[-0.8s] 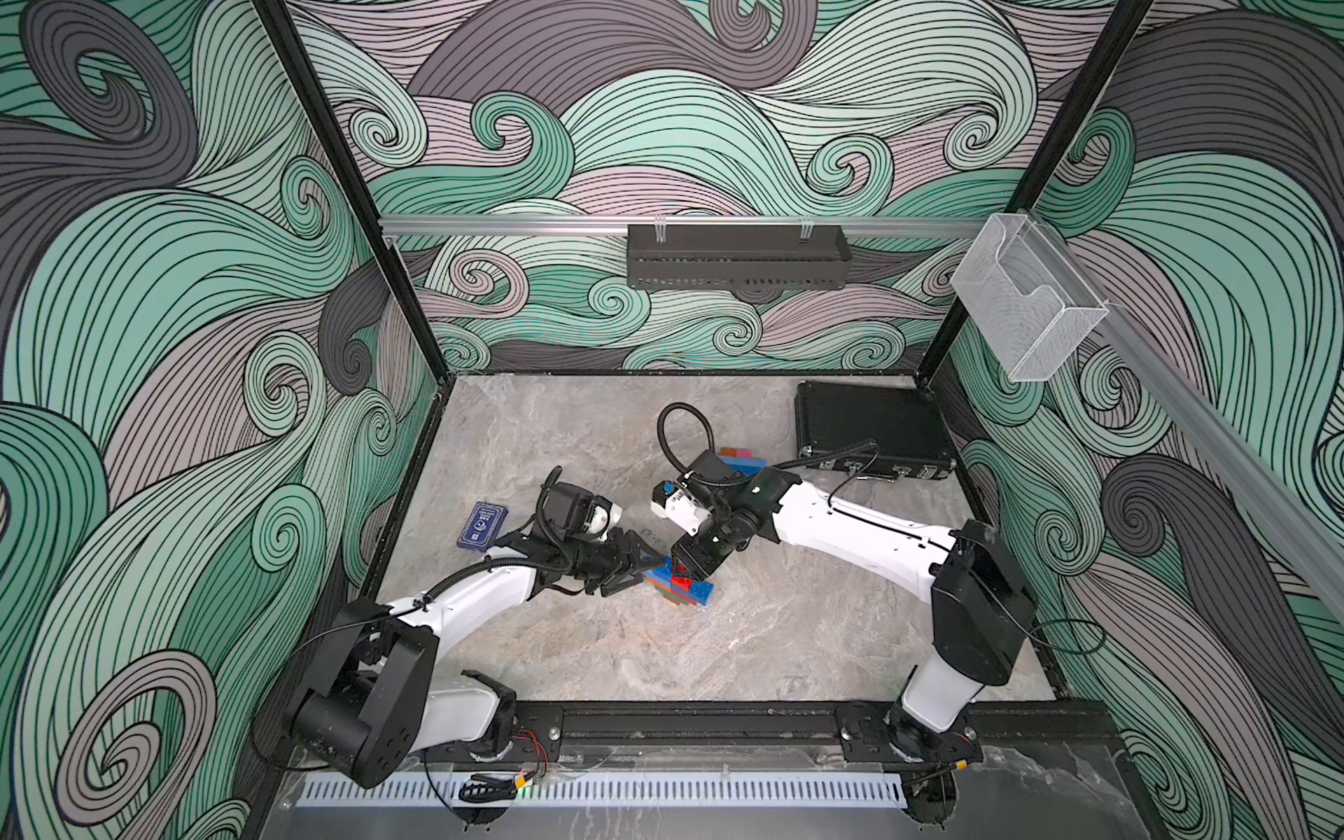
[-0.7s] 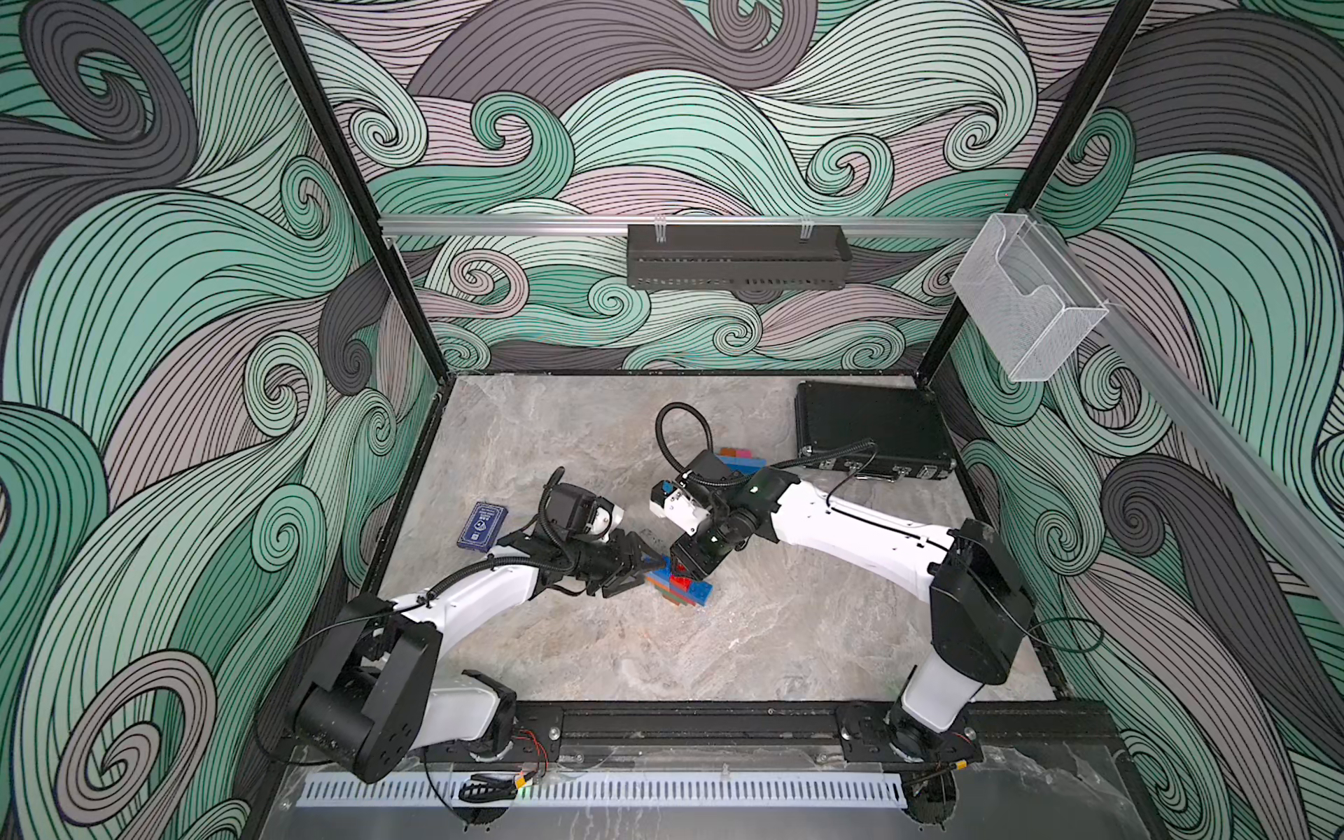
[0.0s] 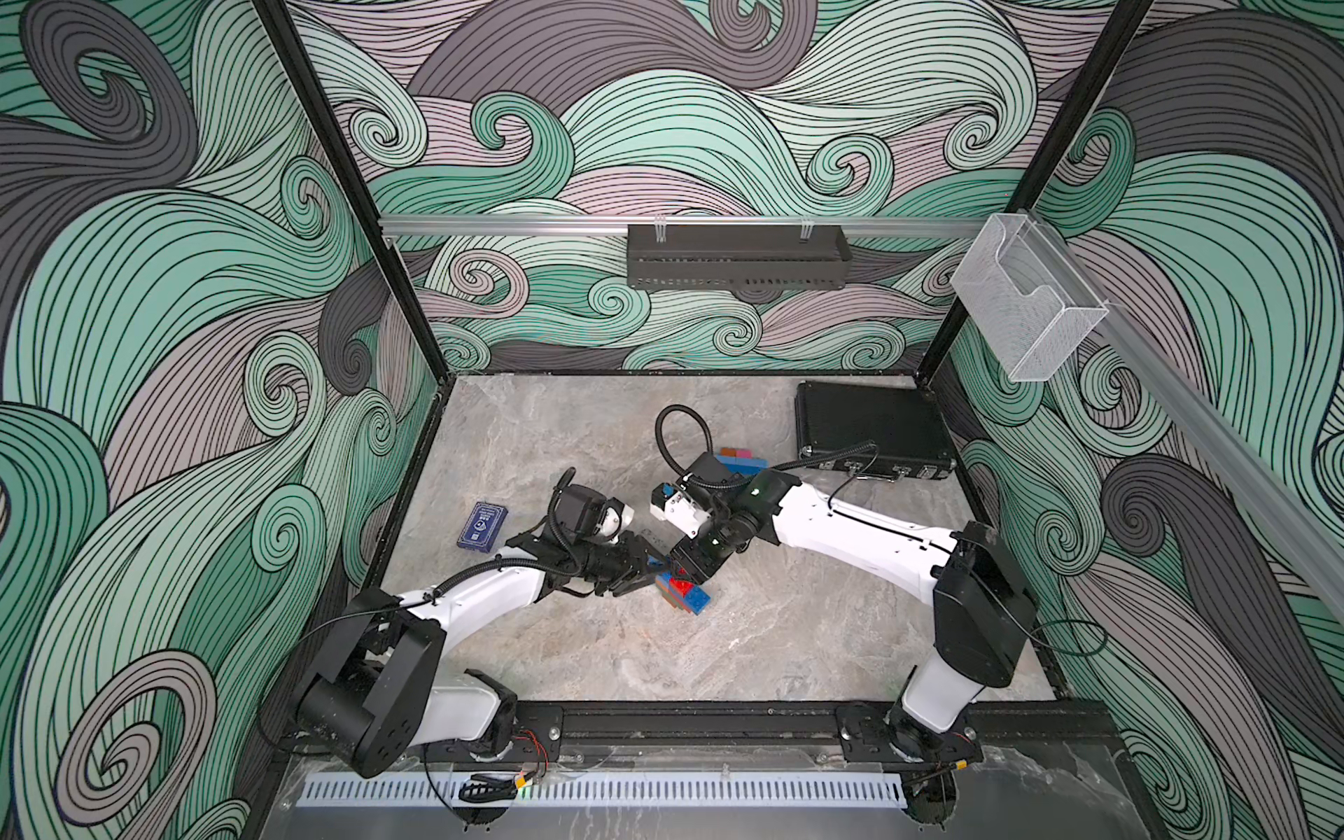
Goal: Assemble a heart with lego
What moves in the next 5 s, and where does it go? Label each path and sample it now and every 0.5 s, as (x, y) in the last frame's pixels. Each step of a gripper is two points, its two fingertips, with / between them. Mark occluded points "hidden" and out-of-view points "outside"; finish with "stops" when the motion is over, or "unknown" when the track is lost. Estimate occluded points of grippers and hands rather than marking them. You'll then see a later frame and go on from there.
multicolored lego heart: (678, 590) (680, 589) (678, 585) (669, 582) (655, 584) (648, 590) (641, 596) (638, 596) (635, 584) (636, 569) (636, 566)
small red lego brick: (680, 586) (684, 586) (684, 583) (676, 576) (665, 573) (664, 577) (662, 582) (659, 580) (647, 561) (641, 545) (644, 543)
robot's left gripper: (654, 578)/(669, 568) (650, 579)/(669, 566) (634, 570)/(655, 555) (609, 577)/(629, 560) (594, 579)/(614, 561) (592, 579)/(612, 561) (587, 596)/(606, 576) (587, 609)/(605, 589) (594, 609)/(612, 589) (608, 578)/(623, 560) (600, 566)/(617, 548)
robot's right gripper: (674, 575)/(692, 556) (674, 586)/(697, 562) (670, 589)/(693, 564) (665, 584)/(676, 569) (648, 573)/(657, 560) (646, 572)/(659, 555) (664, 595)/(685, 567) (661, 629)/(685, 598) (659, 592)/(685, 566) (661, 577)/(685, 552) (674, 570)/(702, 544)

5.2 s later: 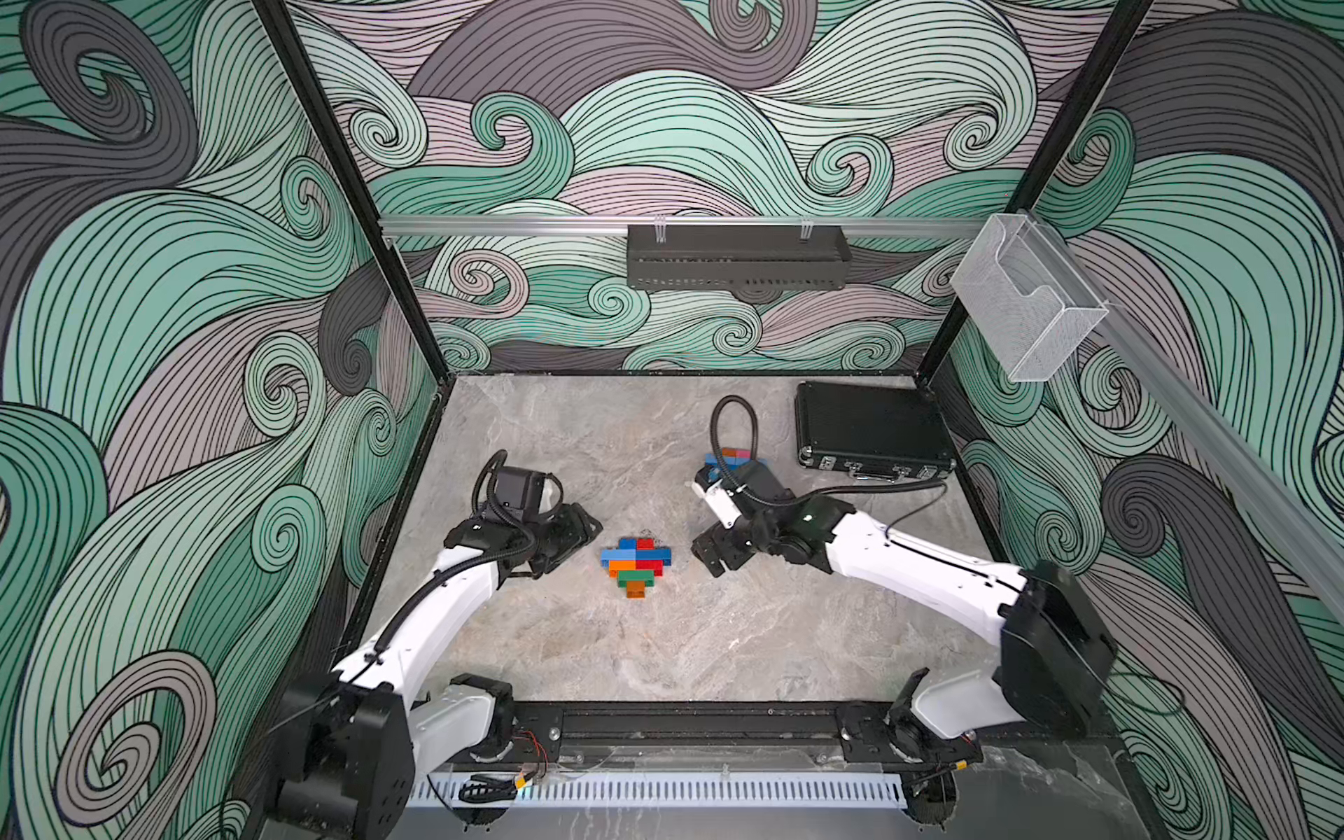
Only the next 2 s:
robot's left gripper: (575, 547)/(600, 527) (491, 477)/(538, 465) (484, 504)/(530, 496) (487, 490)/(536, 483) (488, 490)/(537, 482)
robot's right gripper: (694, 550)/(731, 520) (807, 479)/(862, 475) (865, 477)/(921, 488) (838, 488)/(888, 491) (838, 480)/(888, 483)

